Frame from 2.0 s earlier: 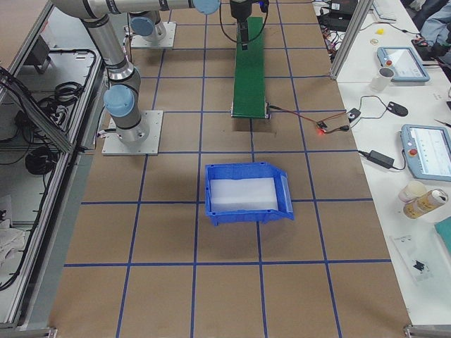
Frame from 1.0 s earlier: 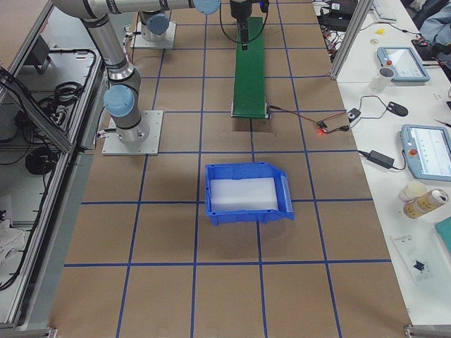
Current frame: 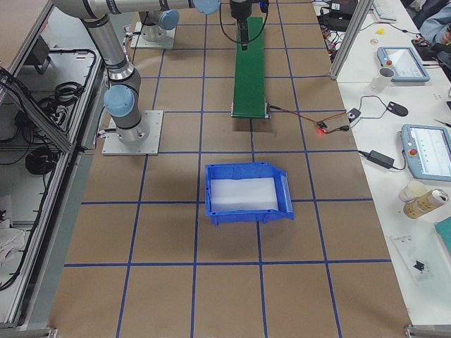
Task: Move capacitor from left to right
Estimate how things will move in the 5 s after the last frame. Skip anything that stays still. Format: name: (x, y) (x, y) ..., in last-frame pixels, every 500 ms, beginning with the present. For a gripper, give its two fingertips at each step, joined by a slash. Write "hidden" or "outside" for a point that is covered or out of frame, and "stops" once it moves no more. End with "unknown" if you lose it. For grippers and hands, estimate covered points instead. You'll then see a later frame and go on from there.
robot's left gripper: outside outside outside/(228, 2) outside/(227, 1) outside outside (251, 7)/(251, 10) (247, 16)/(248, 19) (247, 17)/(248, 21) (245, 6)/(246, 14) outside
robot's right gripper: (243, 37)/(245, 50) (243, 37)/(245, 50) (243, 37)/(245, 50) (242, 37)/(245, 50) (242, 37)/(245, 50) (243, 36)/(246, 50) (246, 42)/(248, 55) (247, 47)/(250, 61) (248, 50)/(250, 63) stops

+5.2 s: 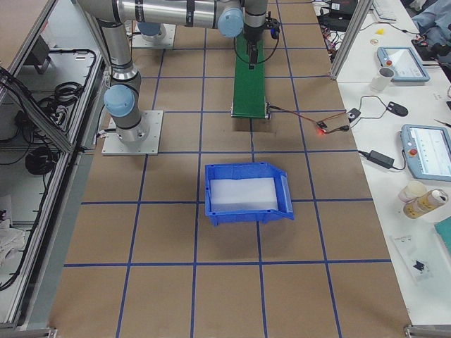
robot's right gripper: (249, 55)/(251, 69) (257, 72)/(259, 85) (257, 83)/(257, 97) (256, 83)/(257, 98) (257, 83)/(257, 98) (257, 81)/(257, 96) (257, 81)/(256, 96) (256, 81)/(256, 96) (255, 78)/(255, 92) stops

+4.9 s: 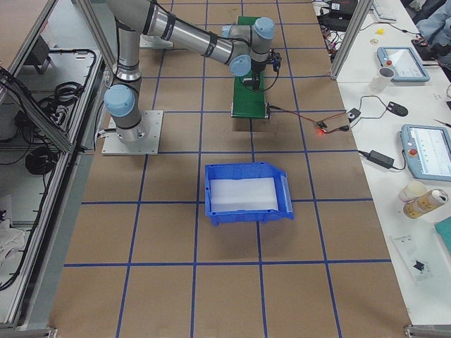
dark cylindrical capacitor: (249, 82) (249, 88) (251, 92) (255, 93) (257, 103) (254, 138) (252, 164) (251, 181) (250, 197) (250, 201) (250, 201)
robot's right gripper: (254, 77)/(254, 91) (253, 78)/(253, 92) (249, 87)/(249, 98) (249, 93)/(249, 98) (259, 100)/(260, 105) (255, 137)/(257, 144) (251, 175)/(253, 182) (250, 194)/(252, 201) (249, 194)/(252, 202) (248, 174)/(254, 193) (242, 123)/(246, 143)

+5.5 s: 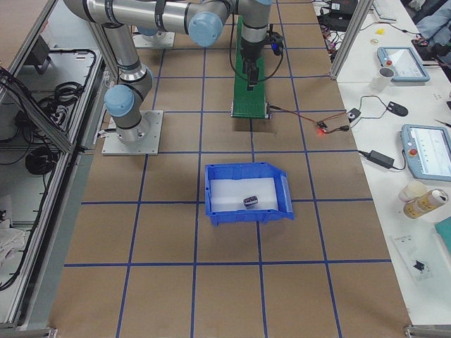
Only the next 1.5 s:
robot's right gripper: (245, 72)/(250, 88) (243, 49)/(247, 62) stops

